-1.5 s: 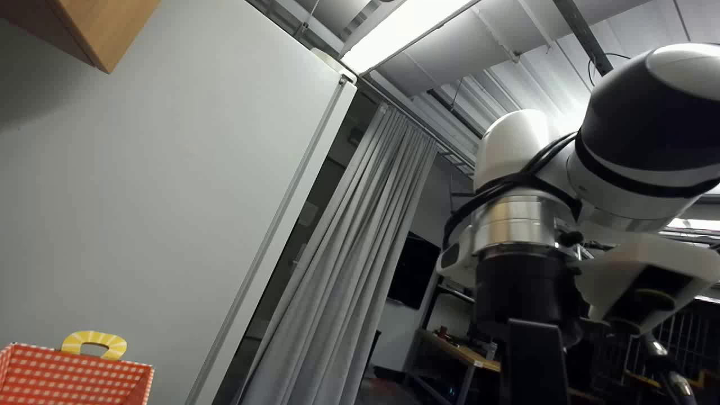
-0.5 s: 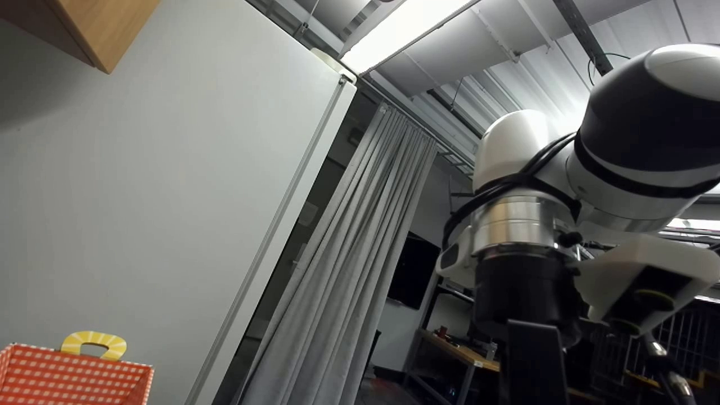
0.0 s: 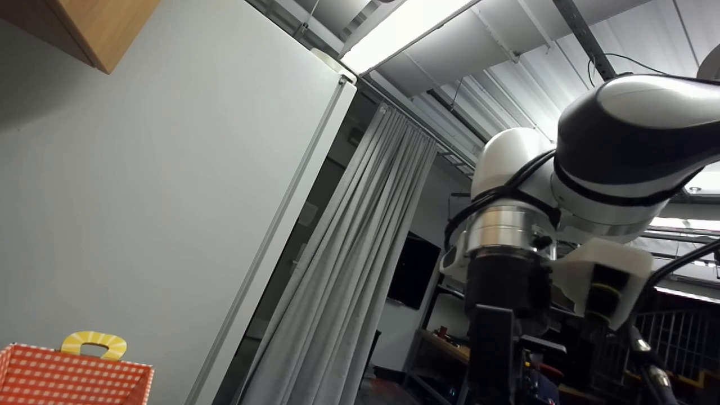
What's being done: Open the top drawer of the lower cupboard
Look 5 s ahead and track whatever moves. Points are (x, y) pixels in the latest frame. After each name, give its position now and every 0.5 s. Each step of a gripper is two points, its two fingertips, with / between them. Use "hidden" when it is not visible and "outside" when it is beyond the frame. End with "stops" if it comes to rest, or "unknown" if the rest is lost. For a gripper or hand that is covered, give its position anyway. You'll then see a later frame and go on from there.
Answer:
gripper: outside (450, 393)/(420, 377) (424, 376)/(394, 364) (422, 382)/(392, 370) (406, 403)/(377, 391) outside/(337, 397) outside/(329, 402) outside outside outside outside

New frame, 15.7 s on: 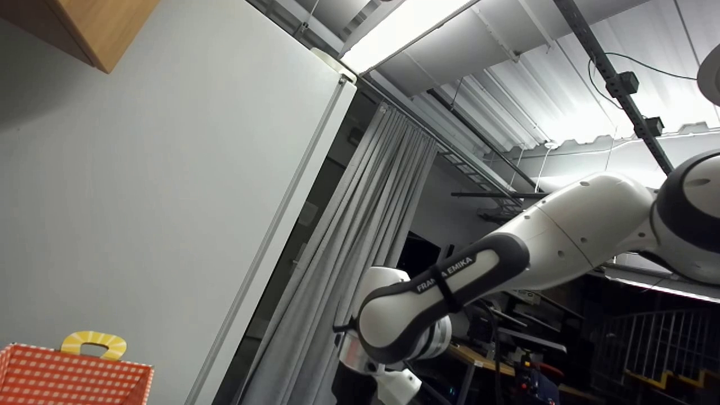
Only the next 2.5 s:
gripper: outside outside outside (346, 395)/outside (362, 362)/(367, 383) (371, 352)/(377, 369)

